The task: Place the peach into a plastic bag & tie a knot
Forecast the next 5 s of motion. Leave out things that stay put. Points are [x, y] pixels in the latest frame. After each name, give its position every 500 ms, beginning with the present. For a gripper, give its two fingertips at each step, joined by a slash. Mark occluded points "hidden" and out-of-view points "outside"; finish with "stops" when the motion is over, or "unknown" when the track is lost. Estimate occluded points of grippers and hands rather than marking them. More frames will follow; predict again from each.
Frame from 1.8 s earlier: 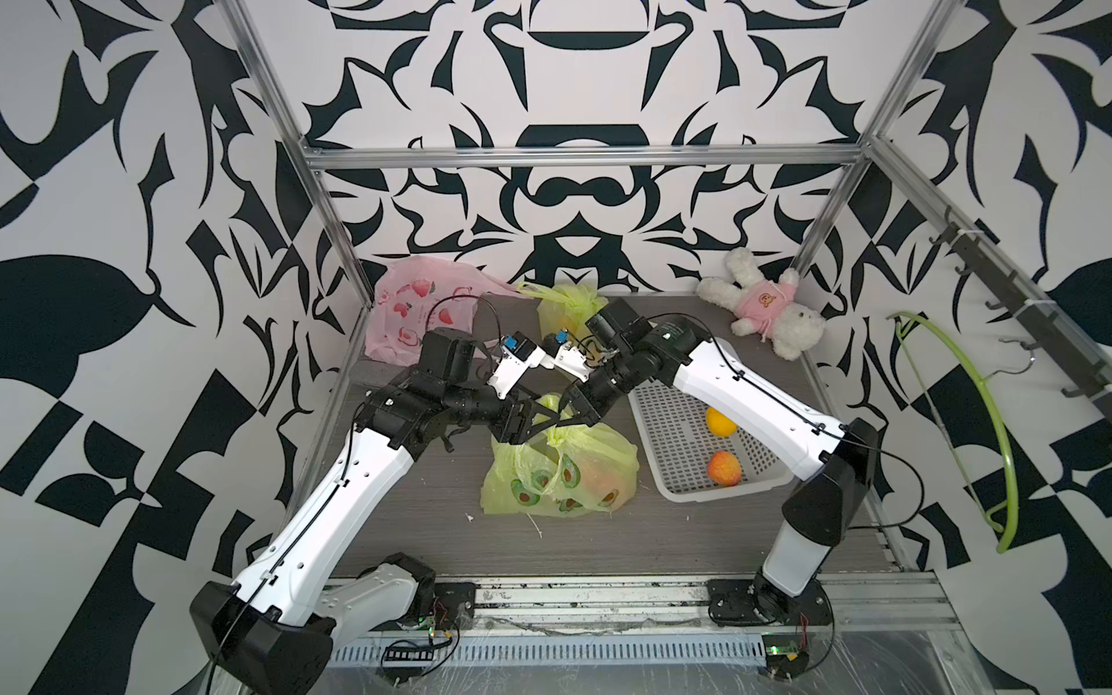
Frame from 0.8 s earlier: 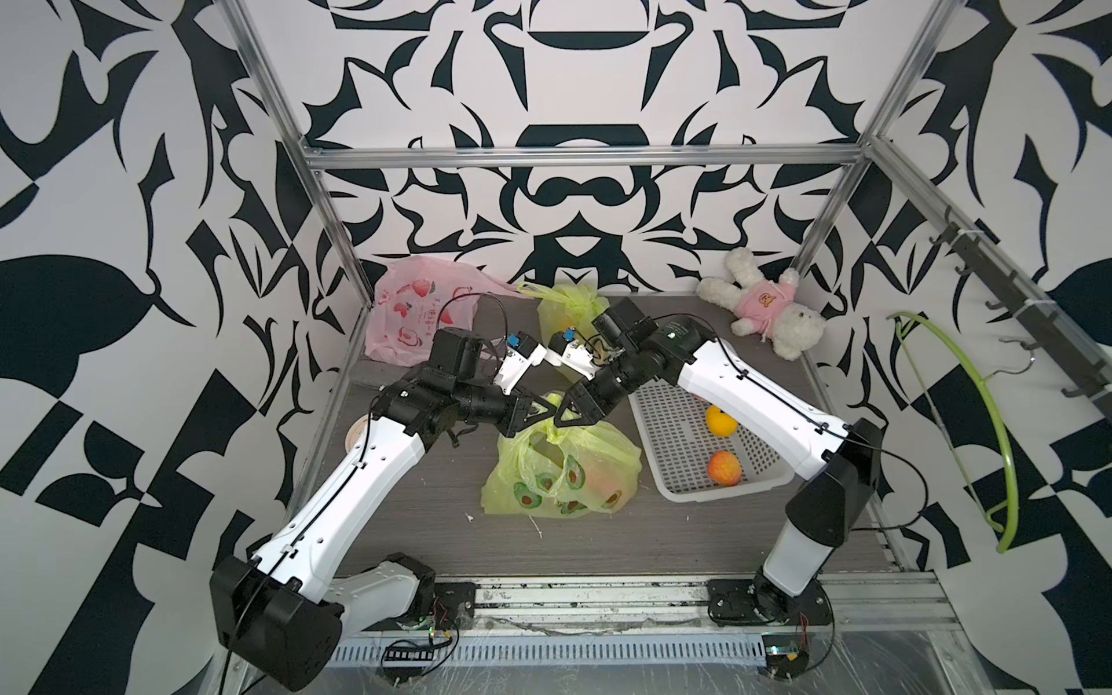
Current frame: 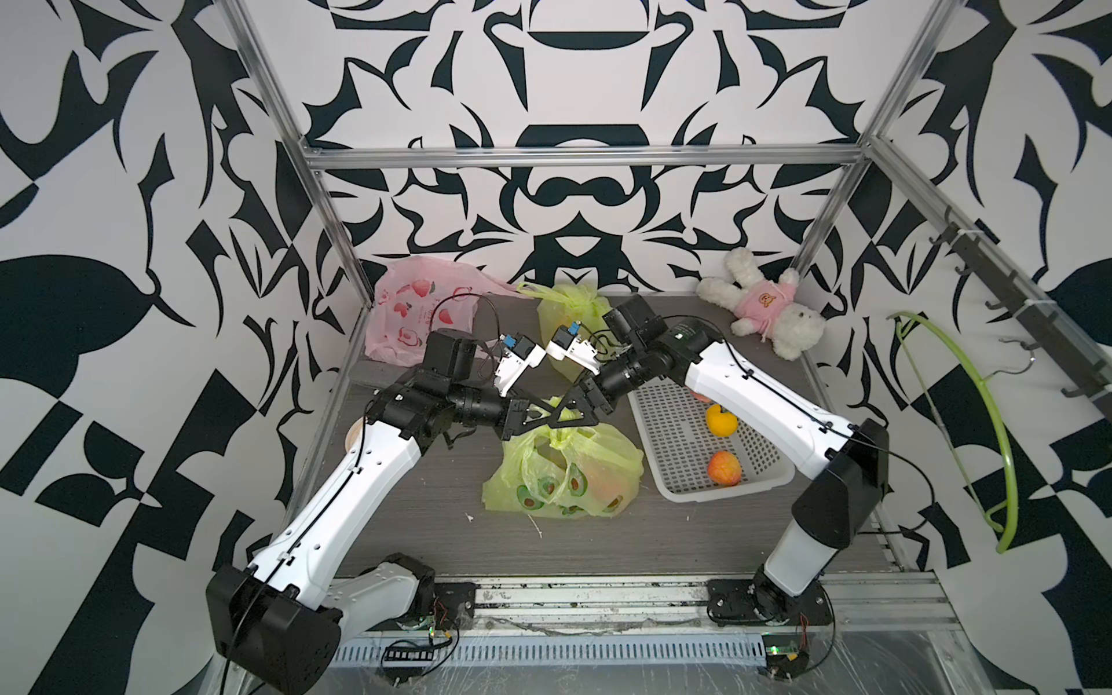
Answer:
green avocado-print plastic bag: [563, 467] [561, 466] [556, 466] [558, 465] [563, 459] [563, 454] [563, 448] [561, 443] [560, 441] [566, 435] [570, 433]
peach: [603, 481] [599, 478] [595, 479] [597, 481] [604, 477] [601, 471] [598, 462] [595, 457] [598, 467] stops
left gripper: [556, 410]/[554, 417] [554, 410]/[553, 417] [553, 407]/[552, 412] [549, 410]/[549, 415] [546, 417]/[546, 422] [542, 416]/[542, 421] [540, 415]/[540, 420] [538, 414]/[538, 419] [528, 412]/[527, 418] [520, 416]/[519, 421] [518, 418]/[518, 423]
right gripper: [549, 420]/[554, 427] [546, 426]/[551, 433] [541, 433]/[547, 440] [546, 430]/[551, 436] [555, 416]/[560, 422] [559, 406]/[563, 412] [560, 396]/[564, 403] [556, 396]/[560, 403] [563, 407]/[567, 414] [591, 386]/[594, 393] [583, 354]/[586, 361]

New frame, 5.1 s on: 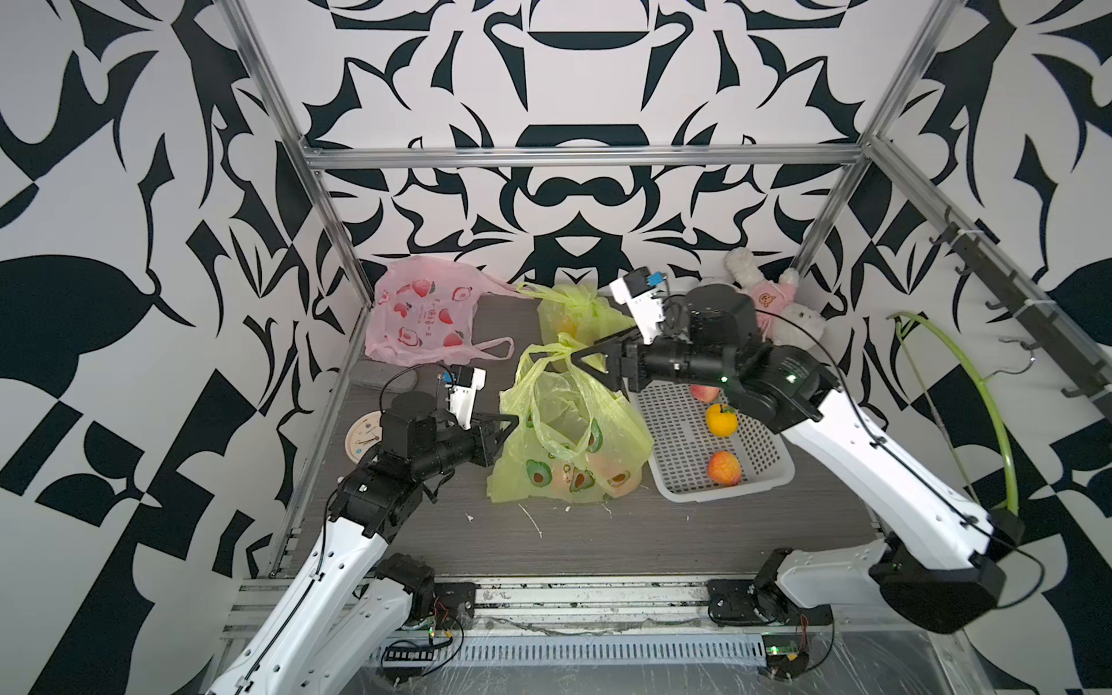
green avocado-print plastic bag: [570, 433] [570, 433] [570, 431] [573, 420] [569, 437] [568, 444] [572, 451] stops
peach: [606, 467] [606, 467] [606, 467] [586, 450] [584, 458] [586, 462] [599, 466] [605, 468] [605, 470] [604, 468] [598, 459]
left gripper: [518, 417]/[518, 422] [518, 417]/[518, 422] [518, 417]/[518, 422] [513, 401]/[515, 408] [545, 392]/[547, 402] [571, 401]/[571, 412] [563, 403]/[563, 409] stops
right gripper: [570, 354]/[573, 361] [554, 363]/[558, 368] [558, 349]/[561, 354] [547, 338]/[549, 345] [545, 354]/[548, 361] [545, 363]/[548, 370] [554, 357]/[557, 364] [562, 371]/[566, 378] [569, 396]/[573, 403] [571, 400]/[575, 406] [561, 383]/[565, 388]

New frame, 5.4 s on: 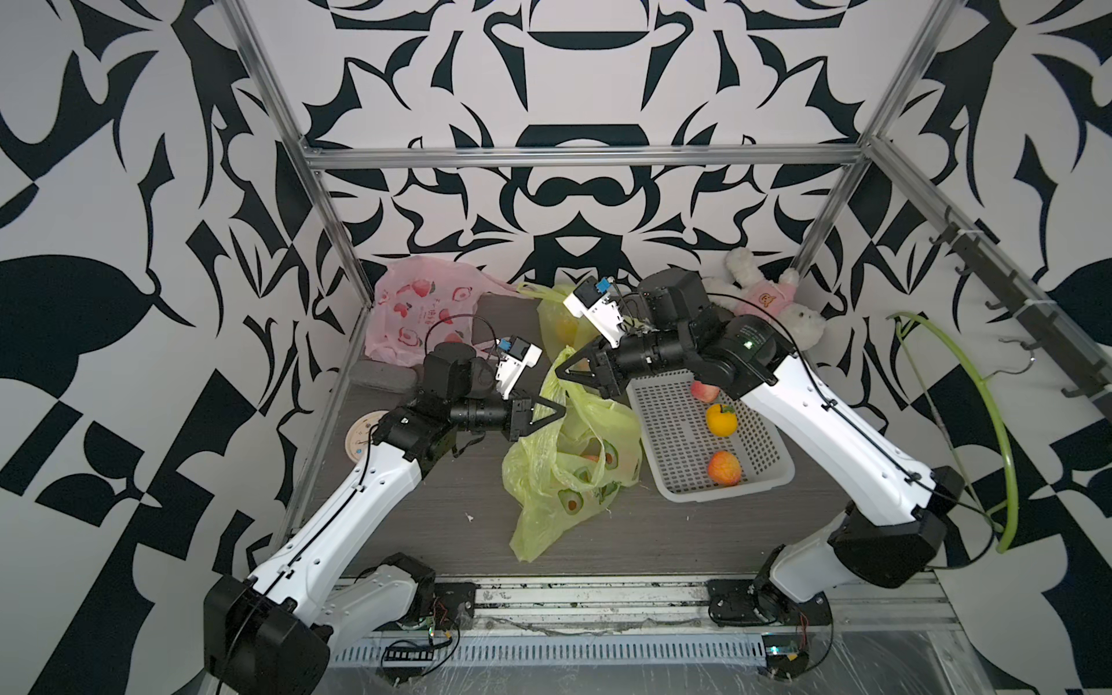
right gripper: [554, 370]/[558, 375] [542, 372]/[546, 377] [532, 368]/[535, 374] [524, 365]/[528, 372] [535, 356]/[537, 362] [555, 337]/[557, 342] [555, 340]/[556, 345] [564, 352]/[567, 357] [552, 398]/[555, 404] [542, 423]/[544, 428] [545, 419]/[548, 424]

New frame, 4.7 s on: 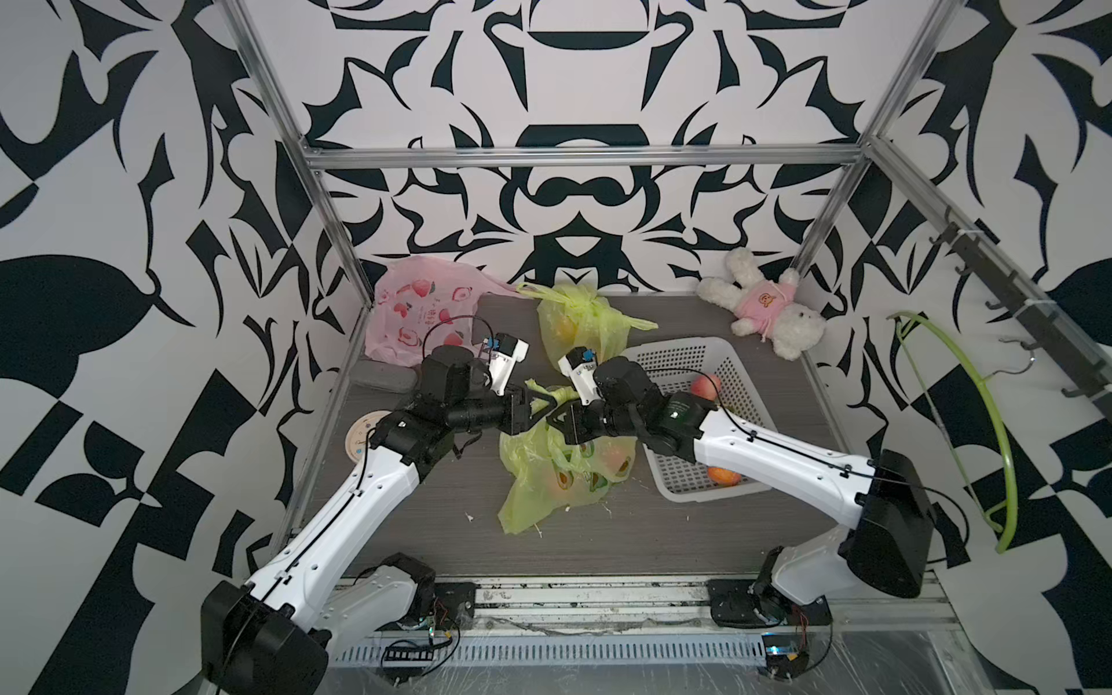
green avocado-print plastic bag: [563, 457] [565, 456] [566, 455] [564, 451] [562, 454] [559, 462] [566, 449] [571, 438] [565, 437] [557, 437] [549, 436]
peach: [613, 455] [616, 453] [619, 452] [602, 455] [592, 464] [595, 481] [603, 475] [604, 472] [591, 474] [570, 472] [549, 469]
right gripper: [546, 417]/[549, 422] [545, 421]/[547, 426] [550, 424]/[552, 429] [559, 398]/[561, 404] [553, 416]/[556, 423] [555, 420]/[559, 427] [566, 406]/[570, 412] [570, 399]/[573, 404] [567, 402]/[571, 408] [566, 407]/[569, 413] [565, 412]/[568, 419]

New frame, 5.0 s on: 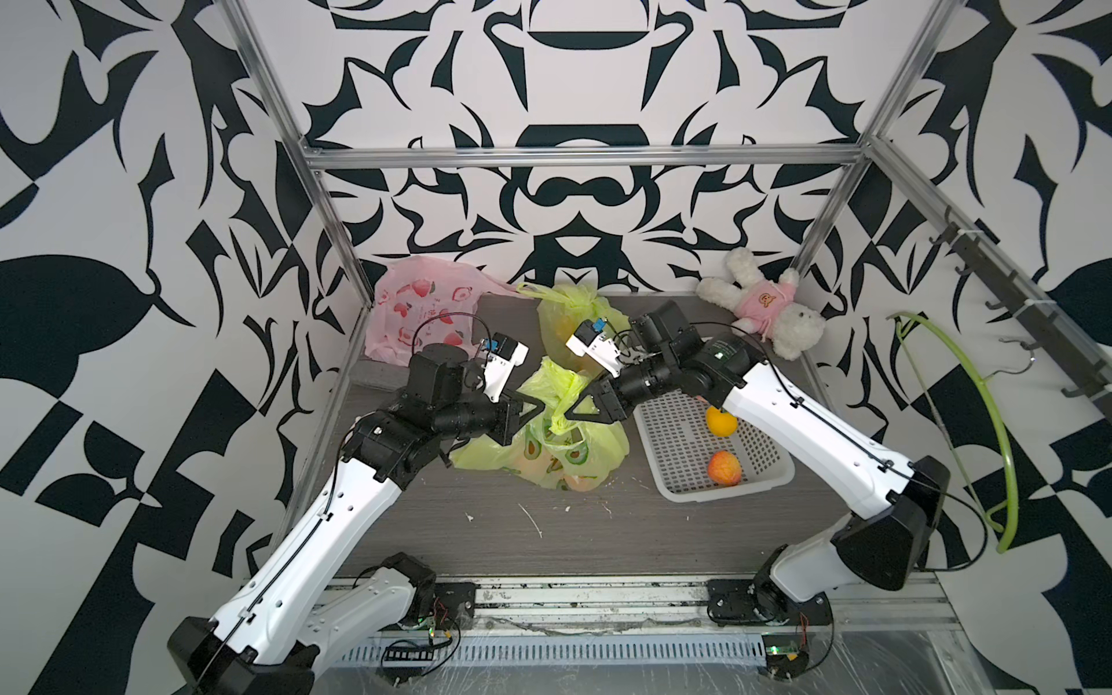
green avocado-print plastic bag: [549, 436] [549, 436] [549, 440] [559, 432] [566, 424] [564, 417] [563, 412] [559, 394] [559, 407] [562, 408] [556, 441]
peach: [549, 469] [547, 469] [547, 473] [581, 456] [608, 440] [606, 426] [603, 417] [595, 406] [587, 436] [596, 427] [600, 458]
left gripper: [544, 403]/[544, 408] [544, 403]/[544, 408] [546, 407]/[546, 412] [561, 412]/[561, 418] [572, 416]/[572, 421] [567, 409]/[567, 414] [563, 403]/[563, 409] [561, 417]/[561, 424] [535, 409]/[534, 417] [515, 345]/[518, 359] [516, 353]/[521, 362]
right gripper: [565, 412]/[568, 419] [558, 415]/[561, 420] [575, 398]/[580, 403] [577, 369]/[579, 383] [578, 346]/[578, 366] [573, 345]/[573, 365] [569, 344]/[569, 365] [573, 333]/[573, 355] [577, 329]/[578, 350] [580, 333]/[581, 354] [580, 371]/[581, 391]

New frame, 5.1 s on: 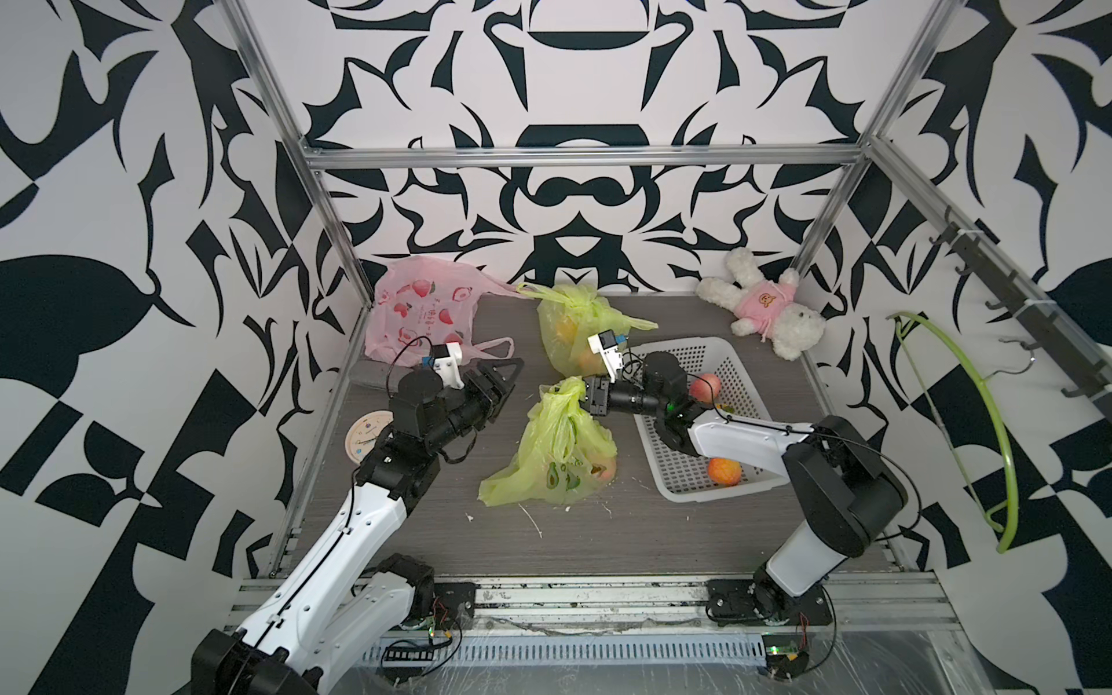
peach: [601, 469] [590, 456] [588, 432] [587, 428] [587, 427] [587, 428] [587, 429] [587, 429] [589, 433] [582, 445] [579, 445]
left gripper: [518, 360]/[523, 367] [545, 399]/[550, 408] [541, 429]/[548, 442] [524, 415]/[528, 424] [533, 389]/[537, 398] [535, 386]/[539, 394] [535, 387]/[539, 394] [537, 390]/[539, 395] [536, 394]/[539, 400] [525, 392]/[528, 399] [525, 387]/[530, 393]
right gripper: [580, 384]/[580, 403] [572, 382]/[572, 403] [564, 385]/[564, 406] [566, 383]/[566, 404] [566, 382]/[566, 403] [566, 384]/[566, 404] [566, 385]/[566, 406] [568, 386]/[568, 407] [565, 394]/[565, 412] [561, 414]/[562, 421] [542, 440]/[544, 447]

